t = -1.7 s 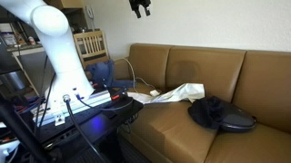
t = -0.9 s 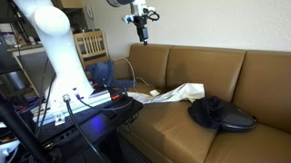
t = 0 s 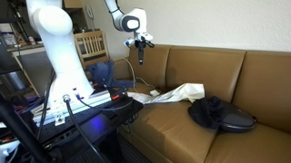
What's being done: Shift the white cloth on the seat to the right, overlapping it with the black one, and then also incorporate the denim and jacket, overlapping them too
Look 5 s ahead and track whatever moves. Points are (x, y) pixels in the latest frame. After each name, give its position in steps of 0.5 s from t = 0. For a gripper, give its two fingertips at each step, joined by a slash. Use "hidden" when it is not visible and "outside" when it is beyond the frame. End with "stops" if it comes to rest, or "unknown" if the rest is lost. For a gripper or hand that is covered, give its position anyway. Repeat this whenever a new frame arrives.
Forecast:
white cloth: (174, 95) (174, 95) (174, 95) (174, 95) (174, 95) (174, 95) (174, 95) (178, 95) (185, 96) (194, 97) (202, 98)
gripper: (142, 64)/(142, 60) (144, 81)/(146, 77) (150, 92)/(150, 88) (152, 92)/(152, 89) (157, 100)/(157, 96) (160, 101)/(161, 98) (162, 102)/(163, 101) (166, 101)/(167, 100) (192, 91)/(192, 90) (217, 83)/(217, 82) (216, 98)/(217, 97)

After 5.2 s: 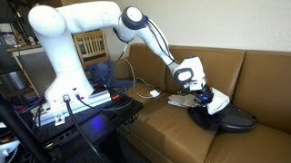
gripper: (207, 109)/(209, 108) (199, 107)/(206, 103) (209, 96)/(215, 89) (197, 81)/(198, 73) (191, 81)/(191, 73) (170, 73)/(169, 67) (147, 68)/(144, 63) (143, 67)/(139, 62) (132, 61)/(126, 57) (121, 62)/(114, 58) (115, 63)/(107, 59)

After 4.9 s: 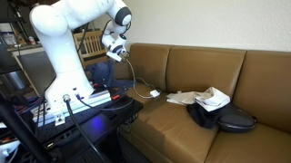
blue denim jeans: (105, 76) (105, 76) (105, 76) (106, 76) (107, 76) (113, 74) (123, 68) (129, 66) (149, 62) (160, 59) (183, 56)
gripper: (116, 63)/(108, 59) (104, 64)/(96, 61) (101, 65)/(93, 64) (101, 67)/(95, 67) (102, 66)/(101, 66) (114, 61)/(113, 61) (126, 50)/(125, 50) (132, 51)/(130, 51) (155, 40)/(154, 40) (168, 34)/(166, 33) (188, 29)/(187, 28)

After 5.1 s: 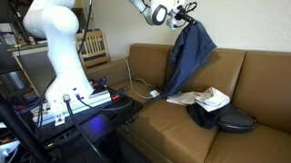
blue denim jeans: (190, 55) (200, 61) (185, 81) (187, 93) (188, 92) (186, 90) stops
gripper: (196, 23)/(195, 23) (204, 27)/(203, 26) (191, 62)/(192, 60) (198, 84)/(198, 83) (201, 84)/(204, 80) (192, 72)/(195, 64) (190, 59)/(191, 51) (180, 54)/(180, 46) (167, 69)/(167, 61) (163, 76)/(163, 68) (153, 80)/(152, 74)

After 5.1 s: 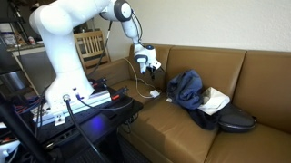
blue denim jeans: (186, 90) (186, 90) (187, 90) (192, 92) (191, 91) (193, 95) (195, 98) (197, 98) (197, 96) (196, 96) (195, 96)
gripper: (153, 80)/(152, 74) (165, 81)/(162, 77) (177, 87)/(175, 85) (186, 89)/(184, 87) (184, 88)/(183, 85) (188, 89)/(188, 89) (195, 100)/(196, 100) (199, 99)/(202, 98) (197, 97)/(200, 93) (194, 83)/(196, 78) (181, 79)/(181, 73)

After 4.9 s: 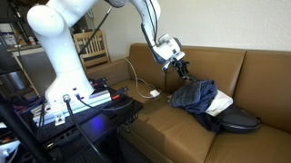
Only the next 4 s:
white cloth: (206, 102) (206, 102) (206, 102) (206, 102) (208, 104) (210, 106) stops
blue denim jeans: (195, 96) (195, 96) (195, 96) (195, 96) (200, 97) (206, 100) (210, 102) (207, 100) (204, 100)
black cloth: (209, 117) (209, 117) (209, 117) (209, 117) (211, 119) (215, 122) (219, 125) stops
black zippered case: (239, 119) (239, 119) (239, 119) (239, 119) (241, 120) (246, 121) (251, 123) stops
gripper: (186, 79)/(187, 73) (170, 83)/(170, 76) (171, 88)/(171, 81) (175, 98)/(175, 91) (184, 100)/(183, 95) (196, 105)/(196, 101) (193, 106)/(195, 101) (188, 93)/(190, 88) (182, 80)/(185, 74)

